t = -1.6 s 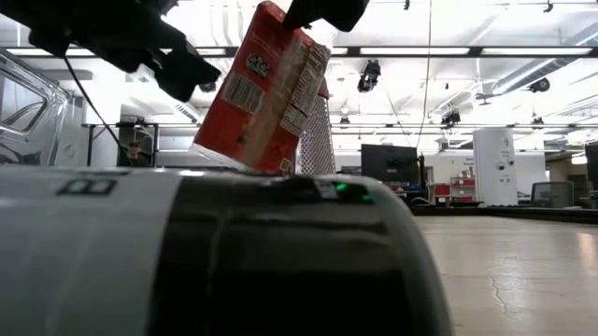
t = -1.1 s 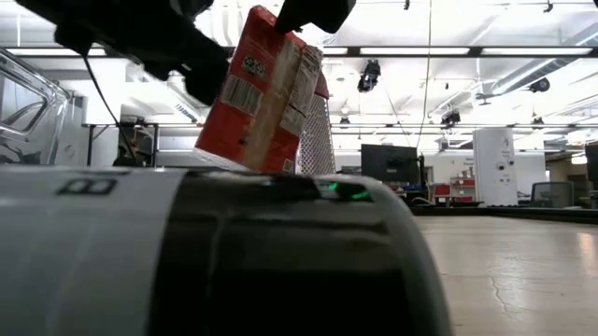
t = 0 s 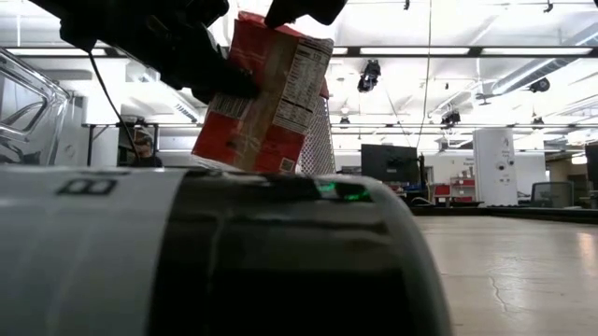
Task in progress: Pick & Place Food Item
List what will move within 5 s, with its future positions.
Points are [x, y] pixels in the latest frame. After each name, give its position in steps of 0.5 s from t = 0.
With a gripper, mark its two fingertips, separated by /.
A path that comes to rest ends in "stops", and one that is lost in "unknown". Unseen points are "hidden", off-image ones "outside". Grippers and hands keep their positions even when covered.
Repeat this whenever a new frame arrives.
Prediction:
red snack packet: [263, 98] [257, 97] [247, 92] [215, 72] [198, 73] [199, 96] [207, 124] [219, 149] [224, 160] [225, 164] hidden
robot's left gripper: [258, 96]/[258, 95] [257, 98]/[256, 97] [244, 94]/[243, 93] [214, 69]/[214, 69] [199, 75]/[199, 75] [201, 92]/[202, 92] [208, 131]/[209, 131] [222, 156]/[222, 156] [224, 165]/[224, 165] [219, 168]/[222, 170] [213, 169]/[221, 174]
robot's right gripper: [273, 23]/[273, 23] [272, 3]/[275, 1] outside outside [331, 25]/[332, 27] [348, 26]/[345, 27] [362, 57]/[354, 49] [363, 66]/[357, 55] stops

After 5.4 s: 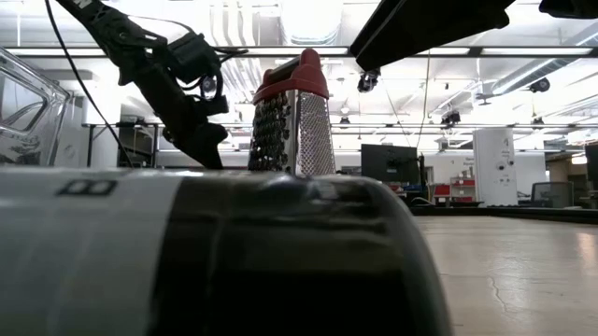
robot's left gripper: [213, 169]/[222, 175] [213, 150]/[222, 153] [220, 100]/[221, 89] [205, 36]/[186, 10] [185, 1]/outside [156, 2]/outside [136, 9]/outside [84, 7]/outside [85, 20]/outside [113, 49]/[60, 24] [119, 52]/[70, 30]
robot's right gripper: [362, 65]/[357, 55] [363, 66]/[357, 56] [363, 67]/[357, 57] [350, 54]/[339, 46] outside outside outside outside outside outside outside/[318, 15]

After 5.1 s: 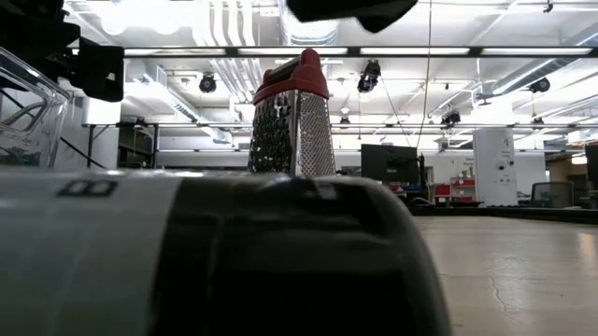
dark bottle with white label: [201, 261] [201, 261] [201, 261] [201, 261] [201, 261] [177, 262] [136, 263] [96, 265] [72, 266] [59, 267] [47, 268]
robot's left gripper: [121, 53]/[74, 32] [128, 56]/[87, 36] [130, 54]/[89, 35] [132, 55]/[93, 37] [132, 55]/[93, 36] [132, 55]/[94, 36] [132, 55]/[94, 37] [132, 55]/[94, 37] [133, 55]/[95, 37] stops
robot's right gripper: outside/[304, 17] outside/[158, 13] outside/[64, 66] outside/[111, 142] [100, 184]/[161, 216] [206, 334]/[207, 272] [171, 312]/[178, 256] [199, 313]/[179, 248] [231, 322]/[177, 247] [180, 249]/[136, 195] [180, 242]/[120, 188]

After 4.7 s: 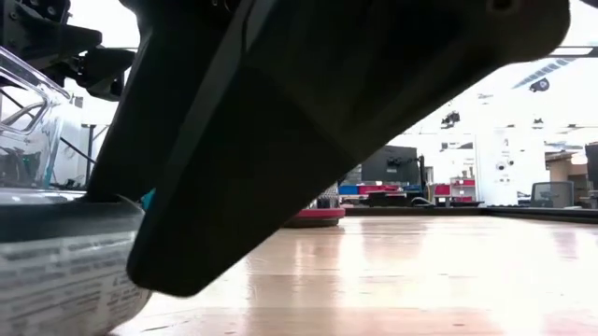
robot's left gripper: [135, 57]/[99, 39] [135, 57]/[99, 39] [135, 58]/[99, 40] [135, 59]/[99, 41] [111, 23]/outside [88, 1]/outside outside outside outside outside outside
robot's right gripper: [189, 251]/[130, 195] [169, 236]/[118, 181] [107, 208]/[69, 153] [72, 134]/[25, 96] [187, 202]/[125, 143] [316, 168]/[268, 132] outside outside outside outside outside/[453, 7]

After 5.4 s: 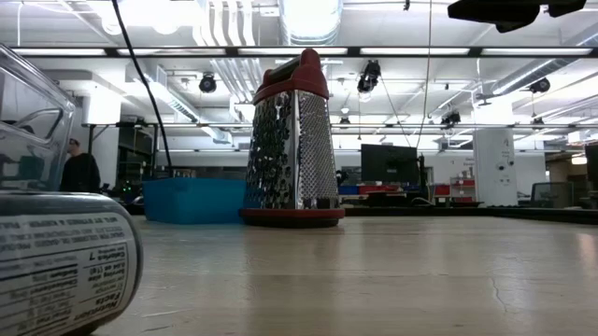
dark bottle with white label: [51, 267] [51, 267] [51, 267] [51, 267] [51, 267] [51, 267] [36, 267] [66, 259] [93, 261] [98, 223] [187, 189]
robot's left gripper: outside outside outside outside outside outside outside outside outside [178, 279]/[29, 333] [282, 181]/[229, 199]
robot's right gripper: outside/[450, 12] [465, 0]/[448, 15] outside/[446, 1] outside stops

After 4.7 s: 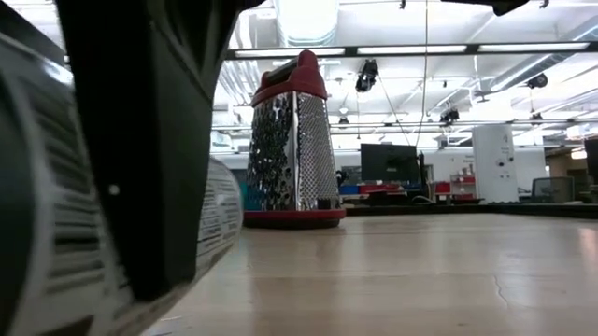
dark bottle with white label: [98, 203] [246, 180] hidden hidden hidden hidden hidden [65, 14] [15, 12] [2, 13] hidden
robot's left gripper: [215, 242]/[84, 288] [280, 188]/[238, 201] [317, 153]/[285, 162] outside outside outside outside [92, 4]/outside outside outside outside

